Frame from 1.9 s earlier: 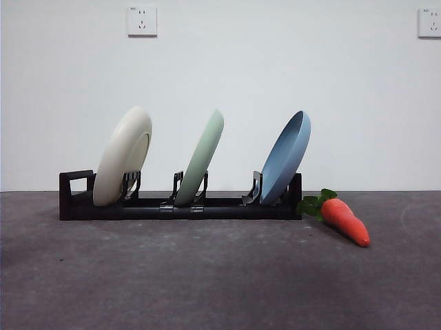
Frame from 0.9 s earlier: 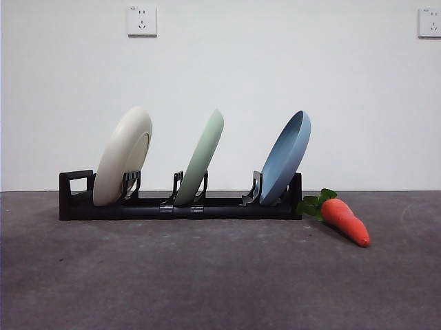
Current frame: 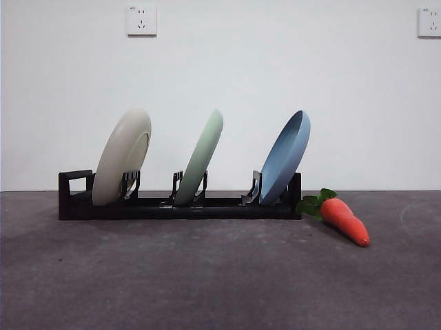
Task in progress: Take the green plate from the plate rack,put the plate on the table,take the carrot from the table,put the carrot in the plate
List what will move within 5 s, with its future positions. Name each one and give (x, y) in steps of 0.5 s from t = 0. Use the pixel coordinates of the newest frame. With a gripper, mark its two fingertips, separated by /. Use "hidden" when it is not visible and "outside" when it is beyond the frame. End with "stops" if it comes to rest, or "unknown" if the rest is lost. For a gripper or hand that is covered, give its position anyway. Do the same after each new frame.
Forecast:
green plate: (200, 157) (200, 157) (200, 157) (200, 157) (204, 113) (184, 86) (174, 138) (192, 219) (201, 242) stops
left gripper: outside (193, 114)/(236, 107) (201, 129)/(232, 126) (211, 132)/(224, 132) (212, 78)/(223, 78) (206, 59)/(214, 64) (200, 129)/(205, 138) (206, 217)/(211, 229) (221, 250)/(240, 267) outside outside
right gripper: outside outside outside outside outside outside outside outside outside (349, 128)/(409, 150) (320, 194)/(377, 200)

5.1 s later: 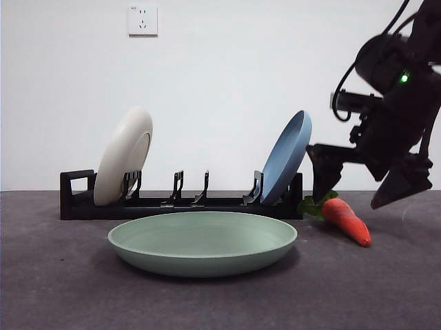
orange carrot with green leaves: (336, 217) (339, 216) (341, 200) (274, 141) (214, 203) (189, 229) stops
right gripper: (316, 204)/(373, 208) (327, 216)/(360, 216) (332, 202)/(357, 198) (263, 142)/(293, 139) (204, 210)/(235, 203) (174, 143)/(242, 163) (320, 18)/(395, 84) outside outside outside outside

